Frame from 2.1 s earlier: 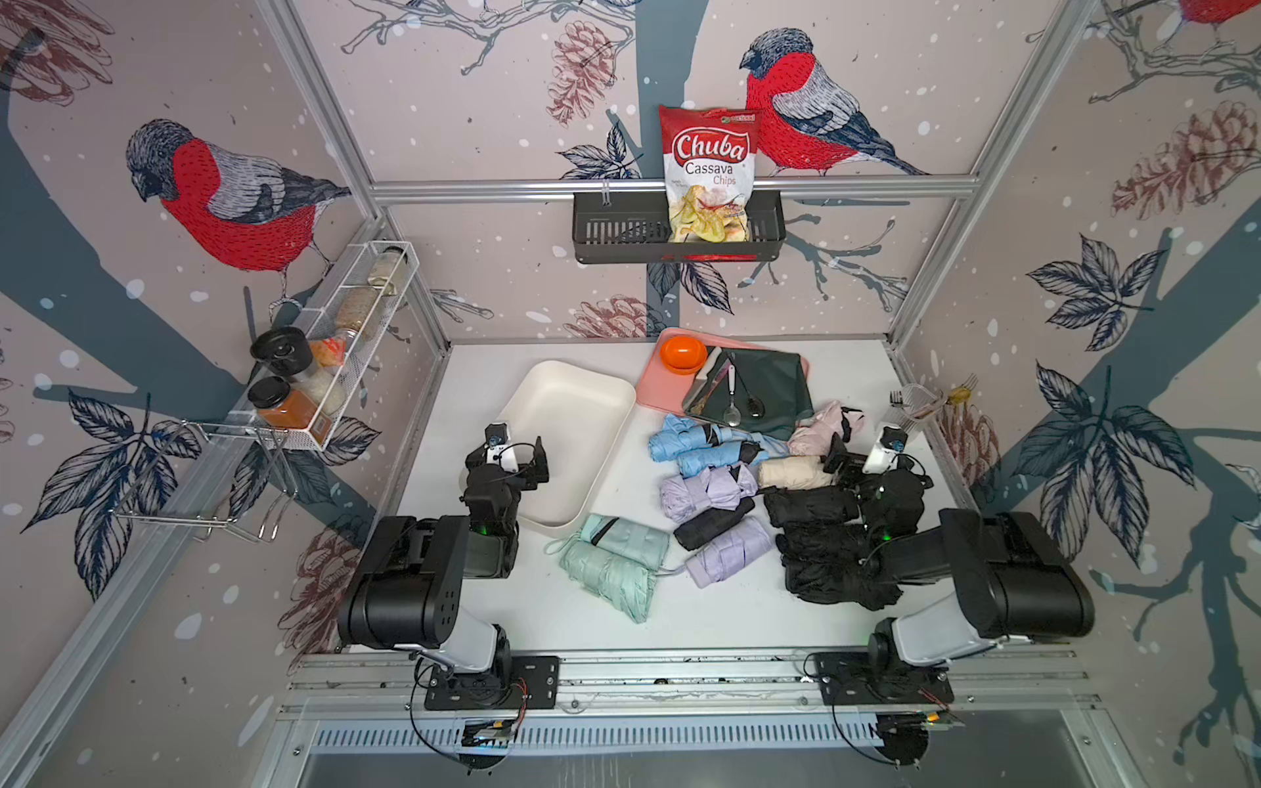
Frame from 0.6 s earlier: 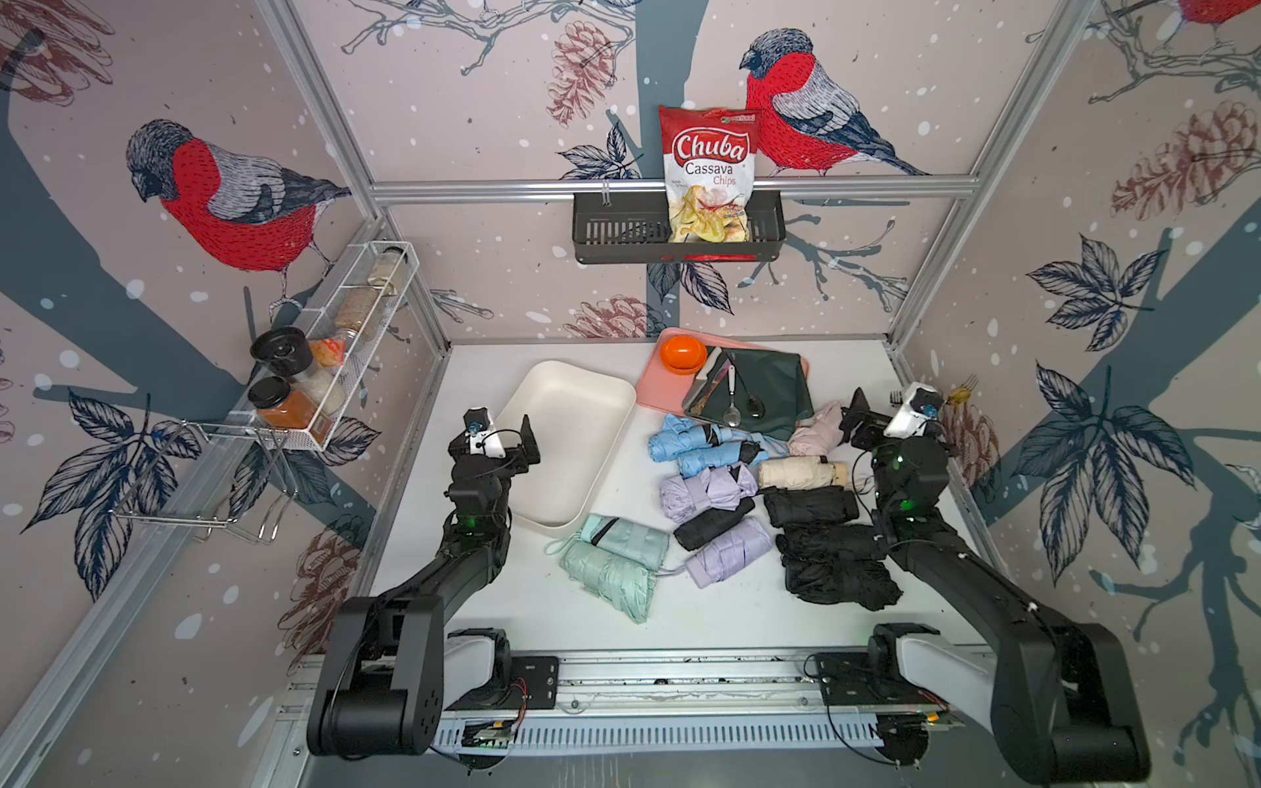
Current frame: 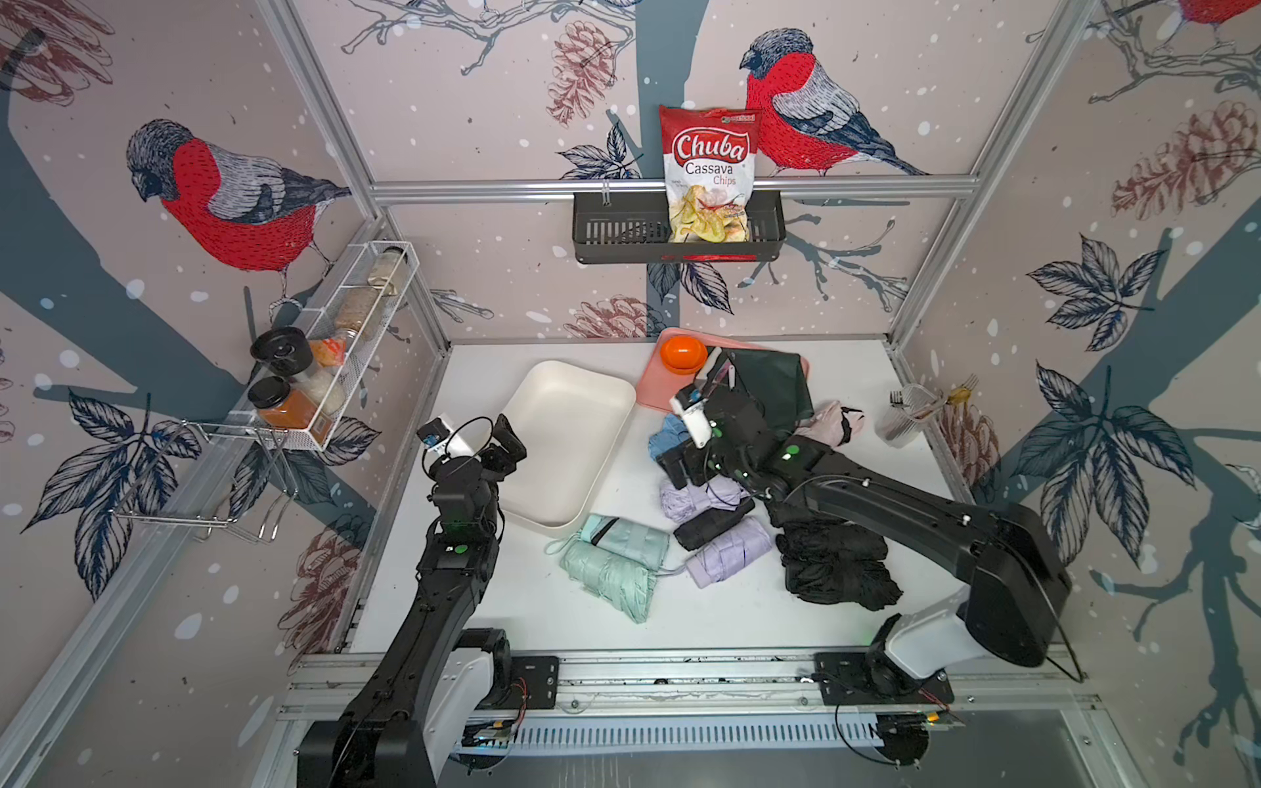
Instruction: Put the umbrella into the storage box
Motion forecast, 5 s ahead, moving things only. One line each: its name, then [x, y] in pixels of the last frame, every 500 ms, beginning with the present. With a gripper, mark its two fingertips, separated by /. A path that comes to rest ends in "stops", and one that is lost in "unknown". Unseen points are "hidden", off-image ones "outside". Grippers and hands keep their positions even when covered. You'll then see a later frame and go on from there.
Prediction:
mint green folded umbrella: [607, 579] [607, 579] [609, 571] [611, 563] [613, 556] [582, 447] [534, 445] [529, 478] [528, 490] [526, 497] [528, 502]
robot's left gripper: [458, 441]/[503, 417] [458, 457]/[499, 427] [455, 464]/[496, 434] [454, 467]/[494, 436] [449, 462]/[488, 427] [424, 465]/[462, 425] [415, 473]/[453, 431] [418, 475]/[455, 433] stops
robot's right gripper: [660, 456]/[701, 432] [604, 576]/[629, 536] [608, 601]/[627, 563] [619, 585]/[623, 577] [624, 556]/[630, 546] [589, 448]/[597, 440] [544, 463]/[550, 454] [537, 488]/[543, 479] [544, 503]/[549, 494] [536, 509]/[543, 496] [530, 519]/[548, 491]

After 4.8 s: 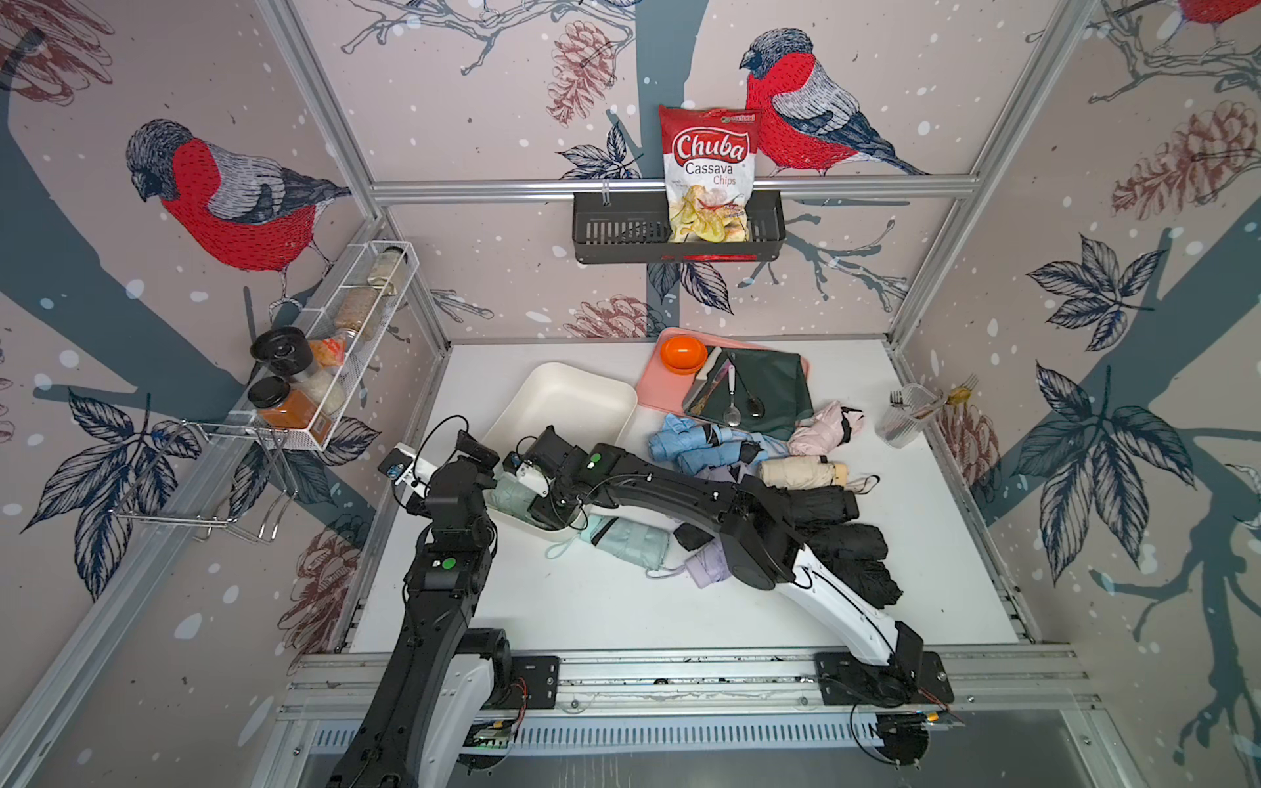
mint umbrella with black band: [625, 540] [625, 540] [625, 540] [625, 540] [625, 540] [626, 537] [631, 529] [635, 520] [606, 487] [569, 447] [550, 454]
robot's right gripper: [534, 519]/[548, 496] [526, 499]/[546, 469] [591, 493]/[614, 468] [620, 532]/[642, 505] [618, 555]/[639, 522] [617, 563]/[639, 522] [624, 552]/[636, 529] [635, 539]/[647, 517] [609, 456]/[625, 439] [560, 437]/[576, 422] [540, 472]/[551, 457]

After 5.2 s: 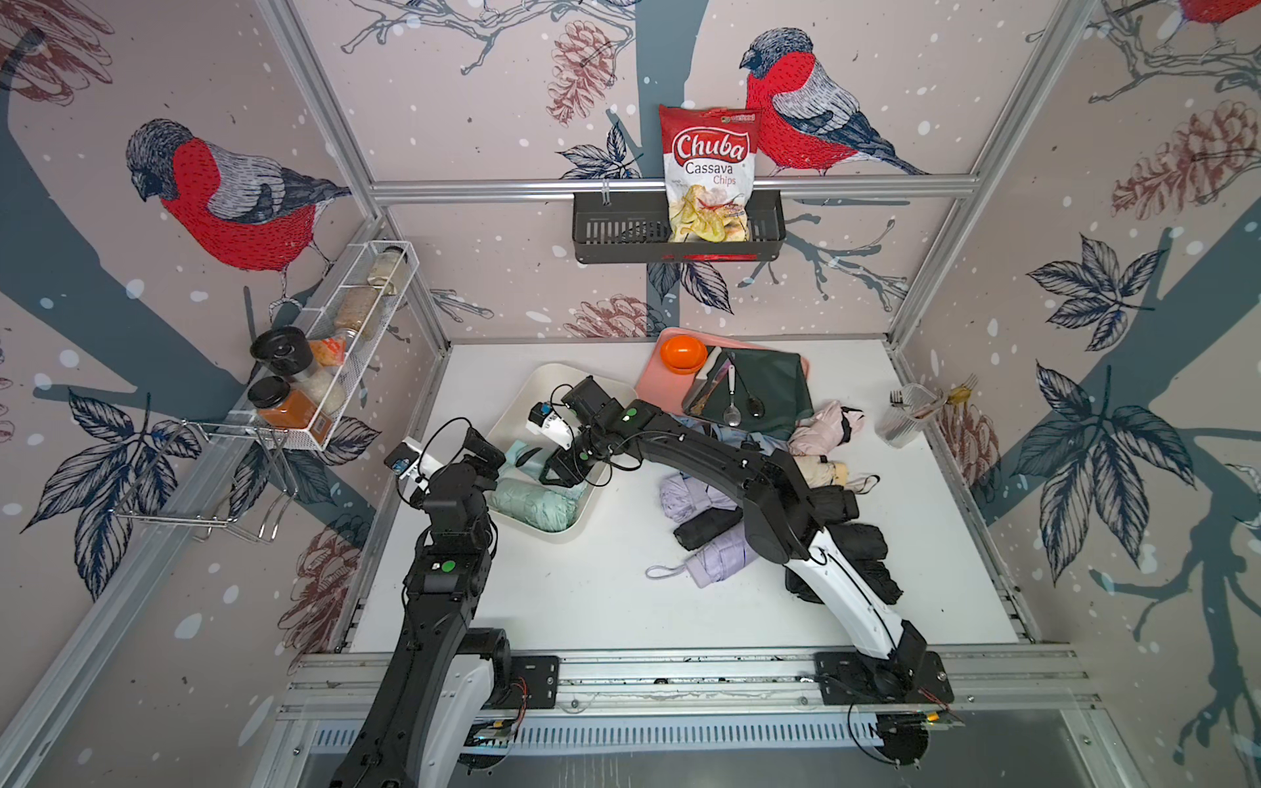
mint umbrella with black band: [548, 467] [548, 480] [548, 483] [549, 484] [550, 485] [557, 491] stops
robot's left gripper: [434, 468]/[472, 430] [436, 469]/[474, 431] [440, 468]/[477, 431] [440, 484]/[476, 444] [465, 502]/[499, 464] [475, 501]/[509, 465] [494, 502]/[523, 472] [505, 498]/[534, 471] [508, 496]/[536, 469] [500, 501]/[526, 472] [491, 500]/[517, 470]
robot's right gripper: [541, 481]/[553, 465] [542, 491]/[558, 471] [540, 492]/[560, 469] [546, 481]/[566, 459] [547, 493]/[566, 472] [565, 504]/[580, 485] [569, 498]/[587, 479] [567, 500]/[574, 492] [558, 484]/[565, 477] [558, 491]/[567, 483] [550, 498]/[565, 486]

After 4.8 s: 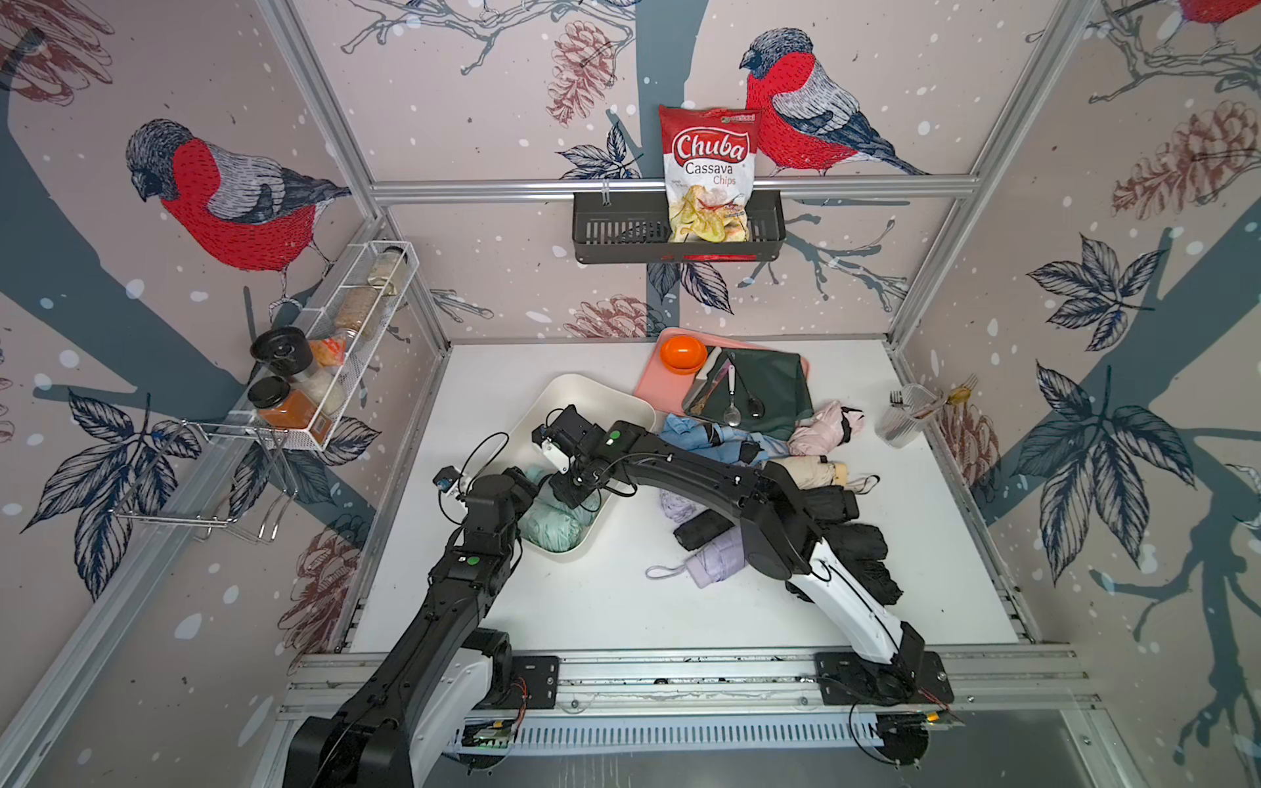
robot's left gripper: [491, 501]/[518, 471] [491, 499]/[517, 469] [492, 499]/[518, 469] [491, 500]/[518, 470] [490, 496]/[522, 464] [596, 462]/[640, 464] [723, 482]/[756, 519] [846, 540]/[855, 590] [846, 564]/[847, 601] [839, 570]/[839, 613] [836, 584]/[835, 601]
robot's right gripper: [555, 497]/[568, 486] [549, 500]/[560, 491] [543, 500]/[557, 489] [547, 479]/[565, 467] [606, 461]/[628, 450] [718, 443]/[750, 446] [826, 431]/[873, 458] [911, 437]/[952, 477] [904, 438]/[944, 476] stops

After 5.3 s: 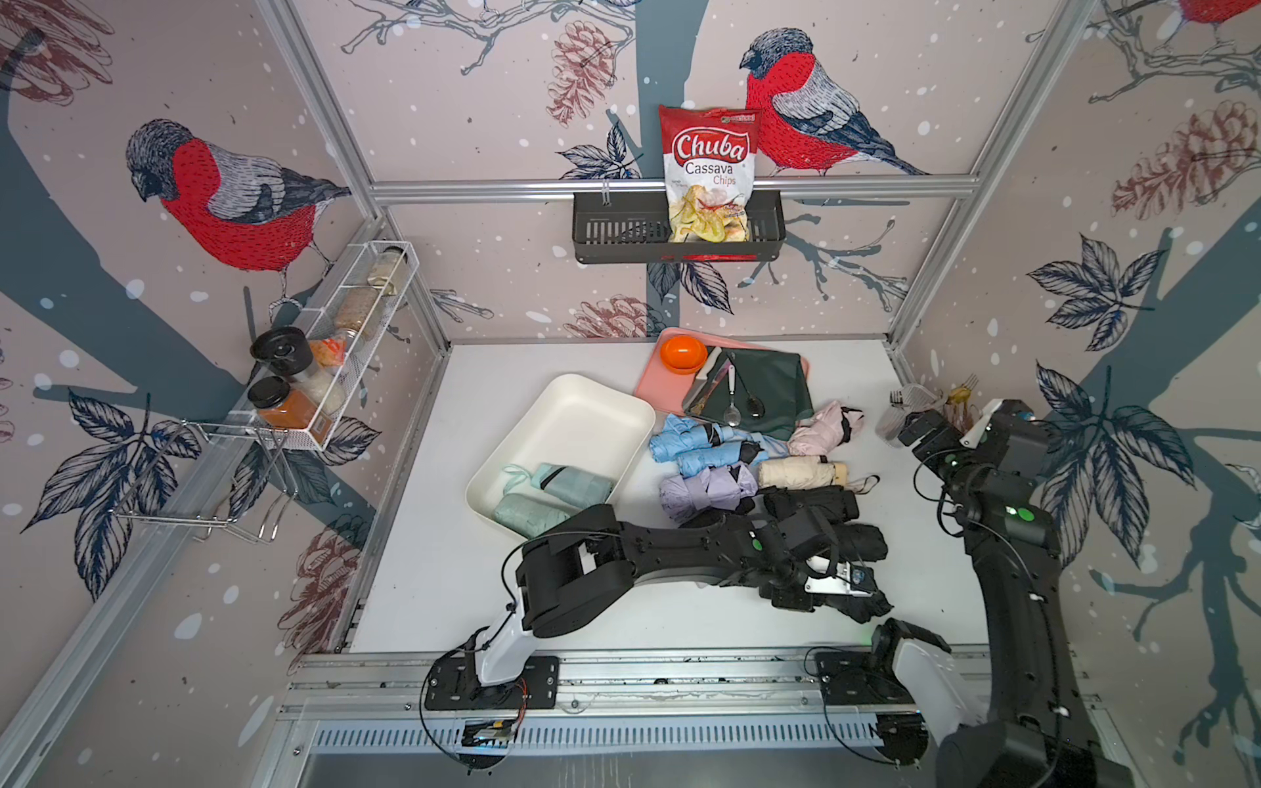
crumpled black folded umbrella: [829, 595] [749, 479] [627, 418] [615, 420] [603, 422] stops
robot's left gripper: [825, 582]/[825, 602] [745, 472]/[748, 491] [626, 409]/[630, 426] [596, 412]/[598, 429] [597, 412]/[597, 428] [596, 393]/[597, 435] [560, 332]/[595, 348] [556, 411]/[588, 379] [574, 429]/[596, 395] [580, 424]/[595, 408] [591, 411]/[601, 405]
robot's right gripper: [912, 416]/[953, 453] [865, 395]/[909, 419] [796, 393]/[843, 408] [782, 385]/[829, 401] [763, 386]/[809, 400] [749, 384]/[794, 396] [725, 384]/[770, 389] [722, 388]/[767, 391] [721, 395]/[765, 398] stops

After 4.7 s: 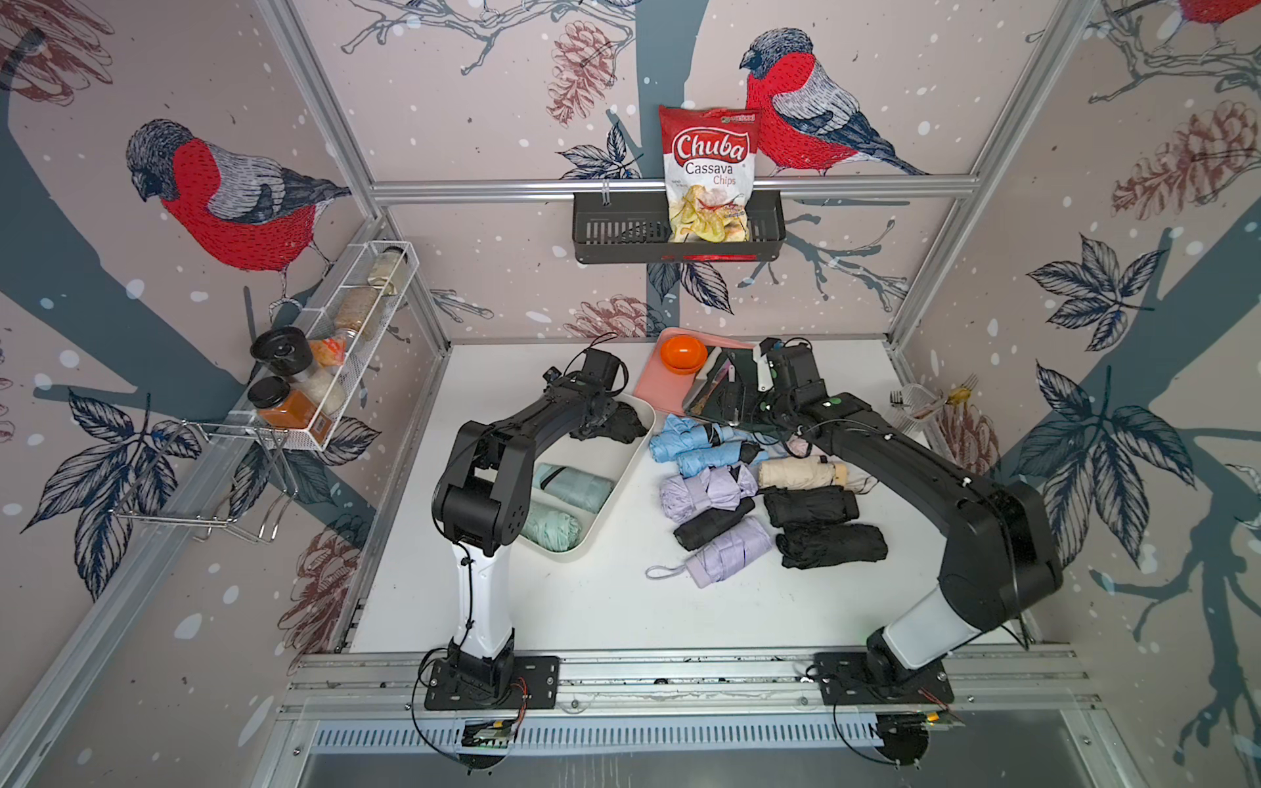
black folded umbrella: [829, 544] [829, 544] [829, 544] [829, 544] [829, 544] [827, 544] [839, 536] [741, 465] [631, 424] [600, 433] [595, 437]
robot's left gripper: [584, 423]/[598, 409] [592, 411]/[603, 405] [590, 420]/[624, 404] [576, 409]/[617, 391] [580, 412]/[625, 399] [579, 409]/[624, 397] [570, 408]/[615, 393] [529, 431]/[572, 405] [492, 471]/[527, 433] [486, 484]/[518, 443] [488, 486]/[520, 445]
robot's right gripper: [718, 398]/[761, 402] [737, 406]/[782, 414] [809, 446]/[856, 469] [848, 469]/[893, 504] [840, 518]/[876, 562] [822, 525]/[845, 559] [845, 519]/[853, 528] [748, 431]/[763, 431] [606, 397]/[615, 386] [586, 427]/[591, 416] [595, 439]/[600, 428]

